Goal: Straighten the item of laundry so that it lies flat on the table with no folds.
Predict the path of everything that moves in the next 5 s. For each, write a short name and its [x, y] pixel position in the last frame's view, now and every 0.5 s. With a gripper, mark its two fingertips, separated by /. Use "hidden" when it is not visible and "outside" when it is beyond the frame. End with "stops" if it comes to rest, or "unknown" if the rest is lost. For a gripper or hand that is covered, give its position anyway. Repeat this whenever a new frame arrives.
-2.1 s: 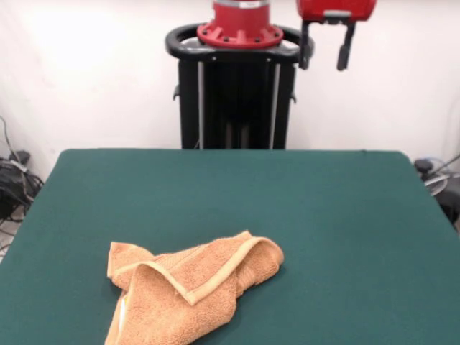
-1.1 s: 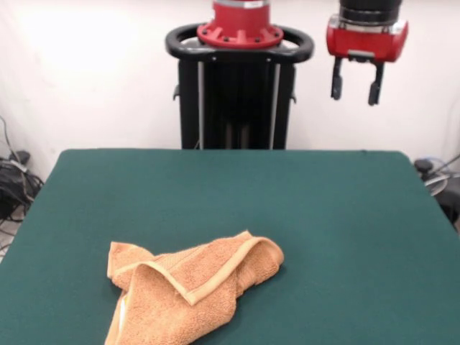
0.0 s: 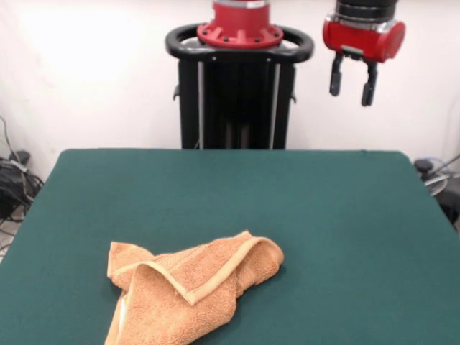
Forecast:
gripper: [363, 101]/[341, 94] [355, 108]/[332, 100] [329, 102]/[303, 94] [321, 112]/[294, 104] [311, 89]/[287, 79] [265, 97]/[247, 84] [245, 137]/[229, 124] [250, 163]/[233, 149] [280, 195]/[264, 180] [293, 204]/[280, 188] [304, 190]/[289, 175]

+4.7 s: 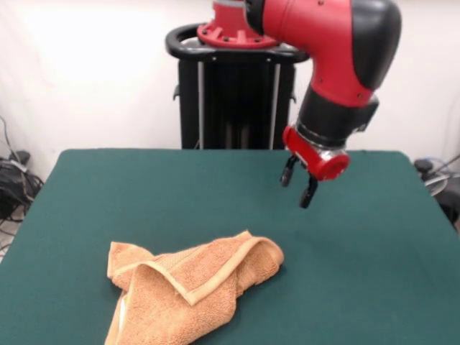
gripper: [299, 202]/[285, 187] [302, 181]/[287, 166] [273, 179]/[259, 163] [216, 192]/[206, 174] [174, 197]/[165, 179] [201, 206]/[190, 187] [252, 205]/[237, 186] [261, 209]/[246, 190] [287, 190]/[271, 172] [332, 174]/[311, 157] [310, 187]/[292, 170]

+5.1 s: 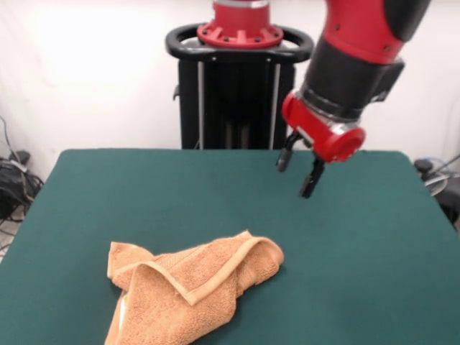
orange towel: [185, 287] [185, 287] [185, 287] [185, 287] [185, 287] [185, 287] [183, 286] [183, 285] [183, 285] [185, 280] [201, 261]
gripper: [302, 190]/[285, 172] [284, 203]/[269, 184] [278, 223]/[263, 204] [261, 248]/[247, 229] [263, 251]/[249, 233] [265, 251]/[252, 232] [251, 245]/[239, 226] [238, 232]/[237, 230] [238, 232]/[238, 232] [240, 226]/[240, 226] [258, 190]/[258, 190]

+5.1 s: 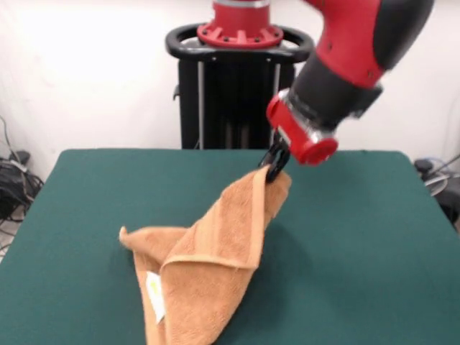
orange towel: [205, 257] [215, 231] [194, 199] [184, 179] [193, 181] [200, 182] [209, 182] [233, 182] [255, 181] [260, 185] [262, 193]
gripper: [264, 174]/[264, 174] [240, 122]/[240, 122] [182, 90]/[182, 90] [170, 73]/[170, 73] [186, 78]/[186, 78] [211, 89]/[211, 89] [243, 99]/[243, 99] [272, 100]/[272, 100] [303, 98]/[303, 98] [311, 112]/[301, 101] [315, 117]/[304, 103]

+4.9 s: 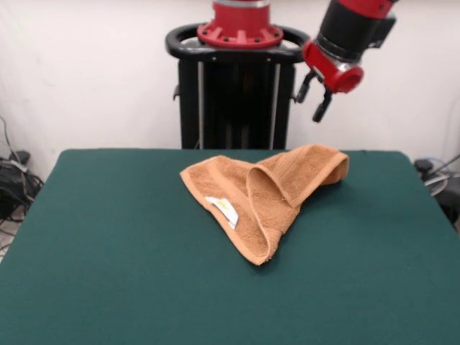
gripper: [313, 116]/[301, 103] [324, 121]/[313, 107] [320, 126]/[308, 112] [301, 129]/[291, 113] [289, 139]/[279, 122] [277, 134]/[268, 117] [228, 116]/[223, 101] [208, 140]/[204, 128] [242, 164]/[235, 152] [280, 163]/[272, 152] [320, 163]/[310, 153]

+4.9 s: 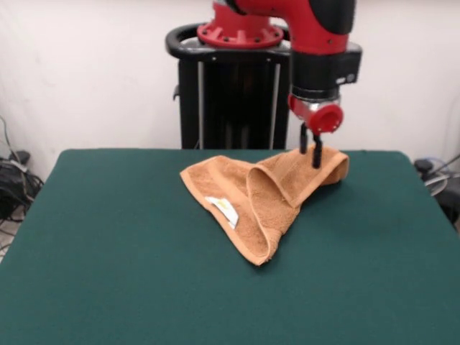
orange towel: [262, 193] [262, 193] [262, 193] [262, 193] [262, 193] [262, 193] [262, 193] [262, 193] [262, 193] [262, 193] [270, 198]
gripper: [320, 163]/[309, 153] [343, 115]/[329, 104] [306, 75]/[293, 62] [247, 83]/[237, 71] [203, 101]/[196, 90] [195, 116]/[189, 105] [213, 125]/[206, 114] [247, 135]/[238, 125] [273, 150]/[264, 139] [284, 168]/[275, 157] [296, 178]/[286, 168]

